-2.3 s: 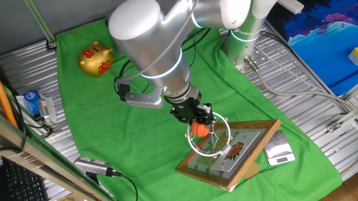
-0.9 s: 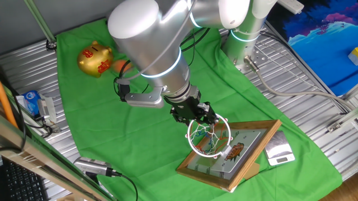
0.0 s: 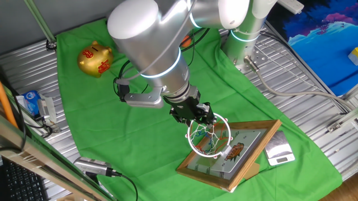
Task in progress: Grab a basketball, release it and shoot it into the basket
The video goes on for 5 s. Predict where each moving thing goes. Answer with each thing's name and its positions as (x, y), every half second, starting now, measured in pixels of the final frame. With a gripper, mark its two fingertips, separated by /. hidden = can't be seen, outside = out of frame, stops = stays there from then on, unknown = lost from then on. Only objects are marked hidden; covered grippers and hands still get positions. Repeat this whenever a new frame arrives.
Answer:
gripper: (209, 125)/(191, 124) (204, 124)/(186, 123) (195, 119)/(178, 119) (183, 114)/(167, 116) (178, 111)/(162, 113) (176, 111)/(165, 112) (171, 111)/(170, 111) stops

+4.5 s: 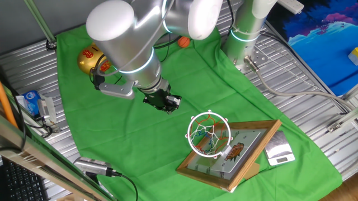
gripper: (170, 111)/(170, 111) (170, 111)/(170, 111) (164, 107)/(164, 107) (150, 98)/(150, 98) (146, 90)/(146, 90) (147, 86)/(147, 86) (148, 86)/(148, 86) (148, 86)/(148, 86) (148, 86)/(148, 86) (141, 88)/(141, 88) (134, 93)/(134, 93)

